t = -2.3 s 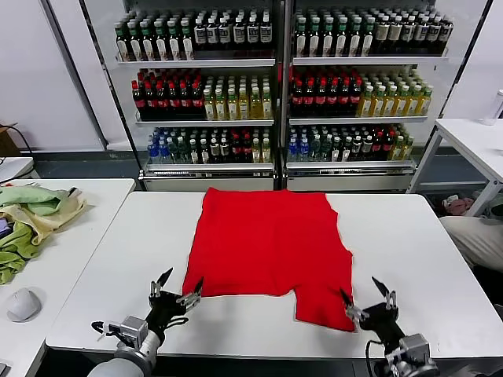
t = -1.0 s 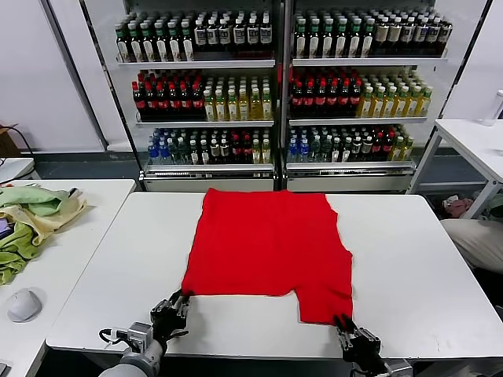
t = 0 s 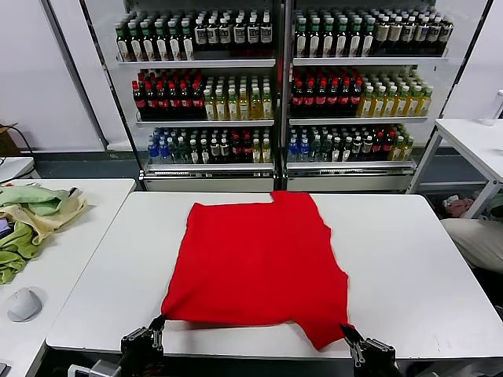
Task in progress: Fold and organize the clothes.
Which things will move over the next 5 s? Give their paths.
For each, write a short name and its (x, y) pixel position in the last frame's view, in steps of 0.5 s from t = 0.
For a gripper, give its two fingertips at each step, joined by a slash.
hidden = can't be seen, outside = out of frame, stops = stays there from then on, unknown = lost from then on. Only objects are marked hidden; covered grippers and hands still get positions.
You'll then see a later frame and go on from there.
red t-shirt: (261, 267) (261, 254) (261, 247) (260, 245) (259, 243) (259, 242) (259, 242) (259, 242) (259, 242) (257, 245) (256, 252)
robot's left gripper: (163, 306)/(165, 306) (168, 271)/(170, 271) (181, 259)/(182, 260) (181, 254)/(183, 254) (179, 253)/(180, 254) (171, 252)/(178, 253) (161, 258)/(184, 262) (156, 265)/(184, 269) (168, 271)/(179, 273) (170, 272)/(171, 272) (162, 289)/(164, 290)
robot's right gripper: (342, 315)/(340, 316) (341, 275)/(339, 276) (336, 257)/(334, 258) (338, 251)/(335, 251) (337, 248)/(335, 249) (340, 249)/(327, 253) (353, 261)/(324, 269) (348, 273)/(320, 278) (335, 277)/(325, 279) (336, 274)/(334, 274) (342, 296)/(340, 297)

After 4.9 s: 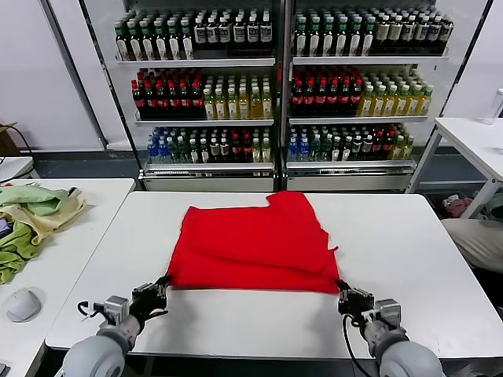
red t-shirt: (256, 247) (255, 269) (253, 276) (253, 277) (253, 277) (253, 277) (252, 278) (252, 278) (251, 278) stops
robot's left gripper: (166, 283)/(167, 284) (154, 309)/(157, 310) (137, 296)/(157, 303) (144, 263)/(175, 272) (157, 237)/(183, 244) (161, 225)/(185, 232) (160, 224)/(183, 231) (172, 228)/(182, 231) (182, 234)/(183, 234) (175, 226)/(177, 226) (175, 242)/(177, 243)
robot's right gripper: (341, 290)/(338, 290) (346, 313)/(343, 314) (361, 312)/(339, 318) (361, 255)/(328, 261) (333, 213)/(305, 216) (314, 201)/(289, 202) (308, 206)/(285, 206) (300, 210)/(291, 210) (297, 211)/(295, 211) (304, 203)/(302, 203) (312, 227)/(310, 227)

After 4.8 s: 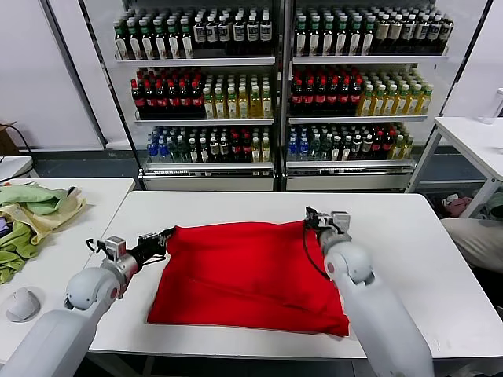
red t-shirt: (249, 278) (248, 285) (247, 292) (246, 292) (245, 293) (245, 293) (245, 293) (245, 293) (246, 293) (196, 286) (182, 284)
robot's left gripper: (174, 234)/(175, 234) (173, 252)/(174, 252) (171, 258)/(173, 258) (168, 269)/(170, 269) (154, 260)/(167, 266) (147, 268)/(177, 271) (148, 281)/(178, 278) (162, 286)/(178, 283) (168, 282)/(170, 282) (104, 262)/(106, 261) (132, 252)/(134, 252)
robot's right gripper: (310, 215)/(308, 215) (313, 243)/(311, 243) (321, 252)/(318, 252) (320, 262)/(318, 262) (329, 264)/(311, 268) (339, 265)/(307, 271) (340, 267)/(307, 273) (340, 267)/(307, 273) (341, 267)/(308, 273) (343, 263)/(309, 269) (345, 263)/(311, 269)

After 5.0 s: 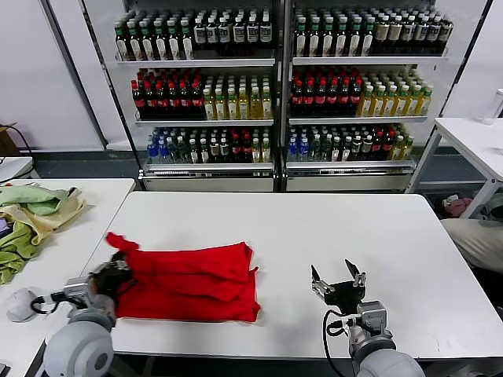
red t-shirt: (182, 284) (204, 281) (208, 282) (212, 283) (215, 284) (215, 284) (215, 284) (215, 285) (154, 270) (141, 253) (217, 262)
robot's left gripper: (132, 252)/(134, 252) (199, 256)/(200, 256) (225, 253)/(227, 253) (238, 252)/(251, 249) (164, 255)/(194, 250) (155, 271)/(185, 268) (171, 278)/(191, 276) (179, 278)/(183, 278) (119, 245)/(122, 244) (167, 236)/(170, 236) (245, 242)/(247, 242)
robot's right gripper: (345, 263)/(311, 269) (345, 263)/(311, 269) (343, 263)/(310, 269) (343, 263)/(310, 269) (344, 258)/(310, 264) (344, 258)/(311, 264) (343, 256)/(309, 262) (344, 256)/(310, 261) (348, 254)/(314, 259) (356, 256)/(322, 260) (358, 257)/(324, 261)

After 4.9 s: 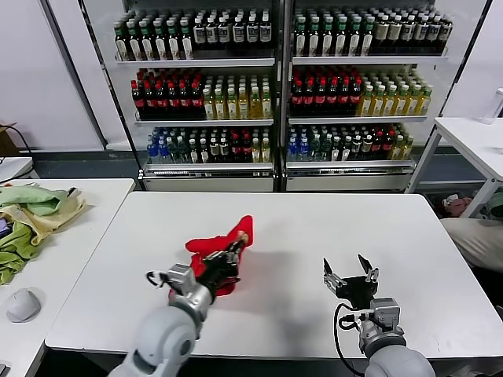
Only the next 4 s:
red t-shirt: (214, 262) (232, 265) (235, 267) (237, 268) (241, 266) (271, 261) (298, 260) stops
robot's left gripper: (239, 243)/(242, 243) (248, 224)/(261, 224) (188, 196)/(222, 202) (167, 195)/(203, 204) (166, 196)/(201, 205) (167, 194)/(203, 205) (176, 183)/(212, 198) (177, 180)/(211, 195) (173, 188)/(207, 199)
robot's right gripper: (358, 257)/(324, 261) (359, 252)/(325, 256) (328, 253)/(296, 258) (292, 268)/(270, 270) (275, 268)/(269, 268) (313, 245)/(310, 245) (347, 243)/(334, 244) (382, 213)/(350, 218) (401, 199)/(368, 206)

